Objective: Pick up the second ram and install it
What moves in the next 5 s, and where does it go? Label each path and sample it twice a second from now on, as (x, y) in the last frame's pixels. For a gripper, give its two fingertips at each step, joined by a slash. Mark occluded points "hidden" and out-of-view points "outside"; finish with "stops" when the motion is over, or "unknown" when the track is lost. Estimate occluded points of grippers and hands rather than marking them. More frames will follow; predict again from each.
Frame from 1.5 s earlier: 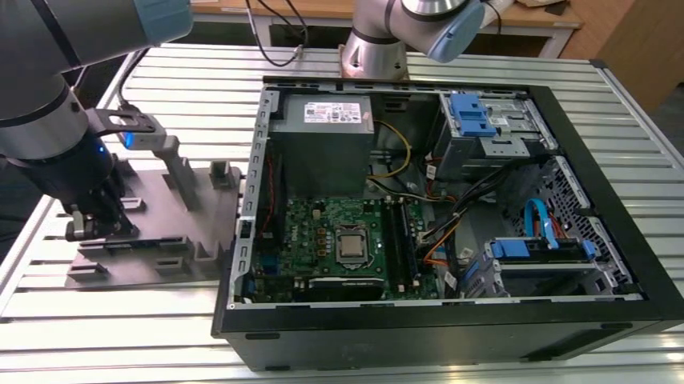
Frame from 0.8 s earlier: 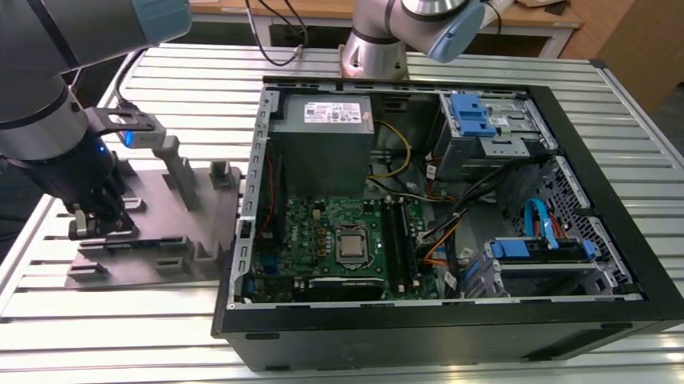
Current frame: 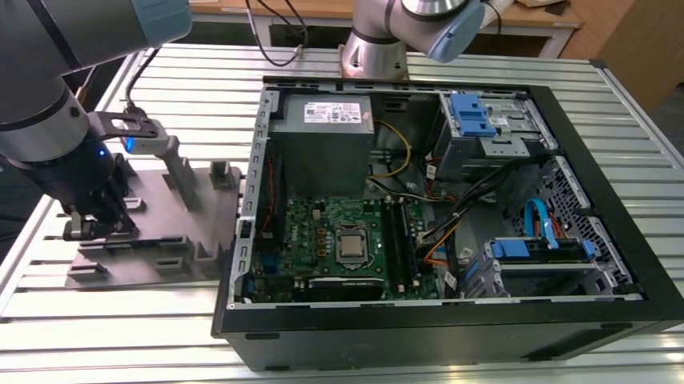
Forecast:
gripper: (124, 229)/(124, 230) (125, 229)/(124, 230) (126, 227)/(124, 232) (124, 231)/(121, 240) (126, 236)/(123, 245) (129, 239)/(126, 248) (131, 242)/(129, 251) stops

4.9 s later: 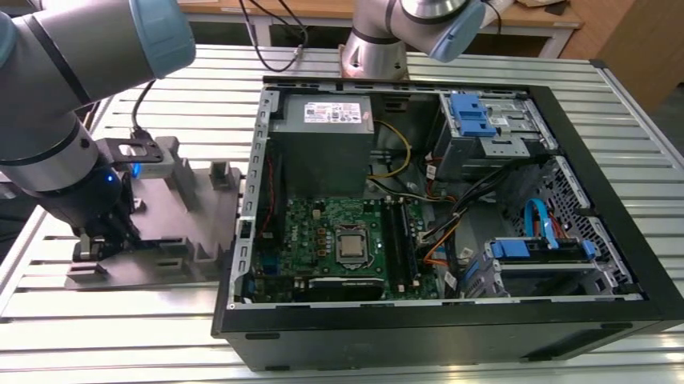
RAM stick: (134, 245) (134, 245) (130, 243) (125, 238) (122, 235) (119, 232) (116, 229) (114, 226) (111, 223) (108, 219) (105, 215)
gripper: (131, 245)/(130, 247) (131, 244)/(130, 247) (127, 240)/(126, 242) (125, 237)/(124, 240) (122, 235)/(122, 237) (120, 231)/(119, 234) (117, 228)/(116, 231) (115, 225)/(114, 228) (112, 222)/(111, 224) (109, 218)/(108, 221) (106, 214)/(104, 217)

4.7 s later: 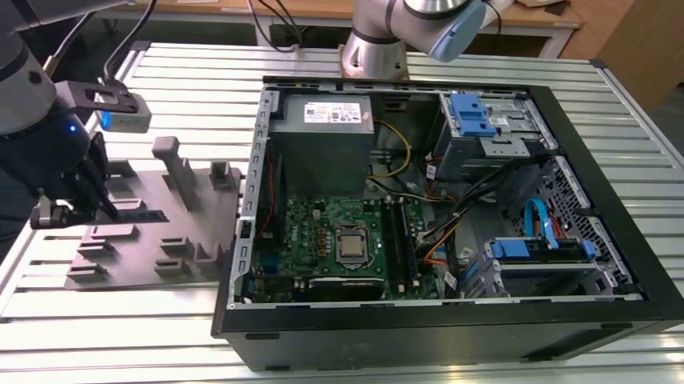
RAM stick: (107, 218) (104, 214) (102, 210) (99, 206) (96, 203) (93, 198) (90, 194) (86, 189) (83, 185) (78, 179) (73, 173)
gripper: (107, 217)/(107, 219) (104, 213)/(103, 216) (101, 209)/(100, 212) (98, 206)/(97, 208) (95, 202)/(94, 204) (91, 197)/(90, 200) (88, 193)/(87, 196) (84, 188)/(82, 191) (80, 183)/(78, 186) (75, 178)/(73, 181) (70, 172)/(68, 174)

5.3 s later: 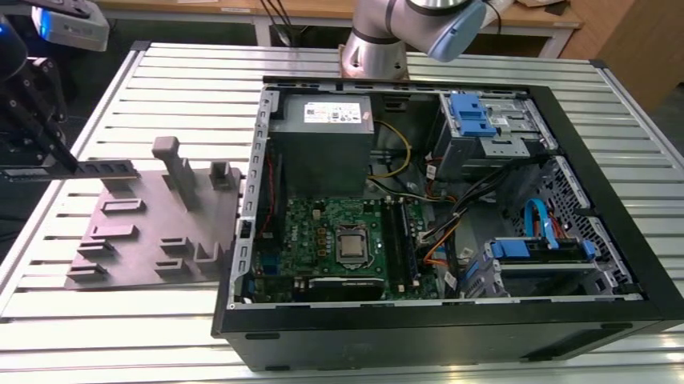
RAM stick: (69, 170) (64, 164) (58, 158) (52, 152) (49, 147) (45, 143) (42, 138) (47, 137) (58, 137) (74, 137) (90, 138)
gripper: (66, 168)/(65, 171) (61, 162)/(60, 165) (56, 156)/(55, 159) (51, 149)/(49, 152) (44, 142)/(43, 145) (38, 135)/(37, 138) (38, 133)/(36, 136) (40, 133)/(39, 136) (55, 134)/(54, 137) (74, 134)/(72, 137) (92, 135)/(90, 138)

